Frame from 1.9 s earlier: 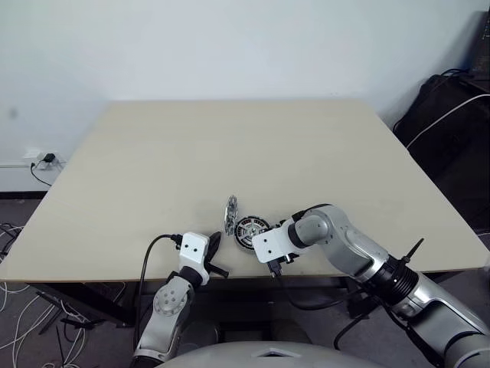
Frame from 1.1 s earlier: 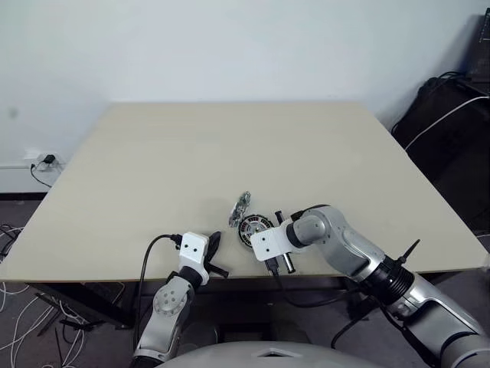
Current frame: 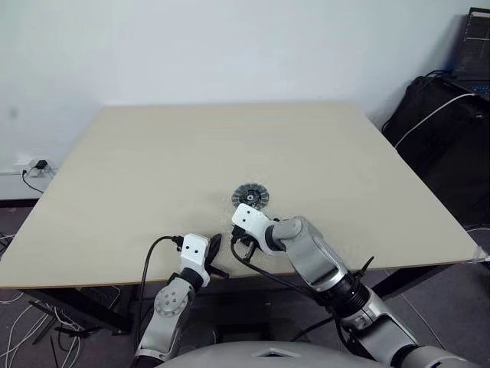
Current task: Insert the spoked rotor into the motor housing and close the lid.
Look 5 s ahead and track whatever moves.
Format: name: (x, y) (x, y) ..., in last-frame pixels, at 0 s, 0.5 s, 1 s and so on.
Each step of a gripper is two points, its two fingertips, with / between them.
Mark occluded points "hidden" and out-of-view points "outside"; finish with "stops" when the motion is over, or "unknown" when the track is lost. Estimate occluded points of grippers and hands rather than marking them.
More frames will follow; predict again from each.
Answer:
round grey lid: (250, 197) (263, 199) (263, 199) (265, 199) (265, 204) (271, 201) (283, 205) (285, 208) (279, 209) (274, 210) (273, 212)
right gripper: (248, 240)/(261, 222) (256, 232)/(260, 227) (258, 232)/(260, 227) (260, 233)/(260, 227) (261, 243)/(258, 218) (260, 241)/(262, 216) (256, 233)/(266, 221) (254, 230)/(262, 222) (252, 231)/(256, 226) (251, 235)/(254, 230) (252, 237)/(254, 232)

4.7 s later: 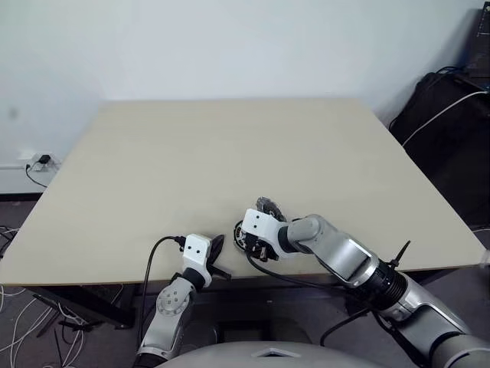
grey motor housing: (252, 236) (253, 237) (253, 237) (255, 234) (256, 231) (260, 227) (266, 222) (267, 219) (264, 218) (261, 219) (260, 220)
round grey lid: (272, 212) (273, 212) (275, 212) (280, 218) (282, 219) (284, 222) (284, 229) (286, 228) (284, 224) stops
spoked rotor: (252, 234) (253, 234) (253, 235) (255, 232) (256, 229) (257, 227) hidden (267, 217) hidden hidden (260, 218)
right gripper: (251, 237)/(254, 232) (253, 238)/(254, 232) (254, 238)/(254, 232) (256, 245)/(255, 222) (254, 241)/(259, 219) (256, 232)/(264, 219) (263, 223)/(267, 218) (266, 221)/(267, 215) (261, 219)/(262, 208) (273, 181)/(283, 169) (293, 160)/(309, 147)

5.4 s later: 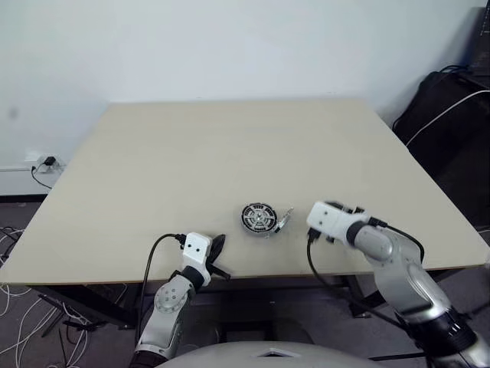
round grey lid: (283, 220) (283, 219) (281, 220) (274, 217) (267, 213) (261, 214) (258, 215) stops
right gripper: (312, 225)/(323, 203) (282, 219)/(292, 203) (277, 224)/(290, 212) (270, 222)/(282, 212) (262, 210)/(274, 202) (258, 211)/(269, 204) (256, 200)/(269, 195) (254, 195)/(271, 191) (249, 199)/(270, 196) (241, 202)/(266, 199) (241, 211)/(265, 206)

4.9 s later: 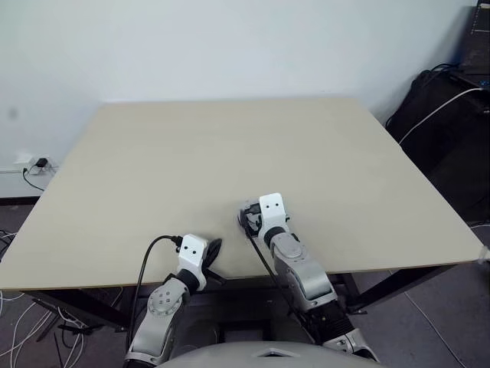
left gripper: (219, 238)/(221, 239) (219, 238)/(222, 239) (220, 237)/(222, 238) (220, 236)/(222, 237) (211, 213)/(213, 214) (222, 211)/(223, 212) (233, 208)/(233, 210) (241, 208)/(241, 210) (245, 209)/(245, 211) stops
right gripper: (241, 211)/(265, 205) (241, 213)/(263, 206) (240, 215)/(263, 206) (240, 215)/(263, 206) (240, 215)/(263, 206) (240, 214)/(263, 206) (240, 214)/(263, 206) (240, 214)/(263, 205) (241, 213)/(264, 205) (248, 213)/(270, 206) (257, 215)/(271, 215)

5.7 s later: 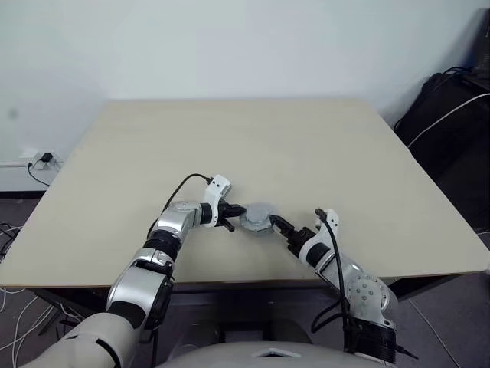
grey motor housing: (259, 219) (258, 219) (257, 219) (254, 220) (251, 221) (250, 222) (249, 218) (248, 211) (238, 218) (225, 228) (218, 230)
round grey lid: (259, 216) (258, 216) (257, 216) (254, 217) (251, 218) (250, 219) (249, 215) (248, 207) (238, 215) (225, 225) (218, 227)
left gripper: (246, 209)/(246, 211) (245, 209)/(245, 211) (244, 209)/(244, 211) (242, 209)/(242, 211) (241, 208)/(241, 210) (226, 195)/(227, 198) (213, 197)/(213, 201) (206, 213)/(205, 219) (212, 212)/(211, 222) (221, 214)/(219, 226) (222, 217)/(220, 228)
right gripper: (270, 216)/(273, 227) (267, 218)/(271, 228) (268, 218)/(271, 228) (264, 221)/(267, 230) (260, 223)/(263, 232) (257, 225)/(260, 234) (257, 222)/(260, 231) (259, 215)/(260, 225) (250, 222)/(251, 232) (239, 230)/(241, 239) (232, 232)/(236, 242)

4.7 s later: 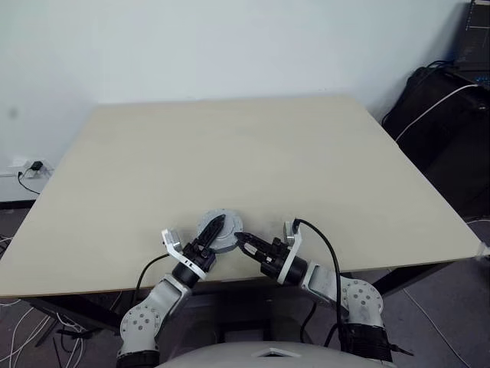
grey motor housing: (220, 232) (217, 229) (210, 217) (201, 183) (200, 188) (198, 192) (196, 198) (202, 197) stops
round grey lid: (220, 228) (217, 226) (210, 214) (201, 180) (200, 184) (198, 189) (196, 194) (202, 194) stops
left gripper: (224, 215)/(223, 228) (220, 217)/(219, 227) (212, 204)/(212, 215) (204, 173)/(204, 183) (203, 175)/(201, 188) (202, 176)/(197, 194) (183, 210)/(203, 212) (170, 218)/(200, 217) (168, 214)/(198, 215) (166, 215)/(196, 215) (164, 216)/(194, 215)
right gripper: (235, 234)/(237, 242) (230, 232)/(235, 241) (243, 221)/(248, 229) (247, 235)/(271, 227) (251, 234)/(276, 224) (255, 232)/(281, 221) (256, 232)/(282, 223) (282, 220)/(311, 218) (292, 218)/(323, 219) stops

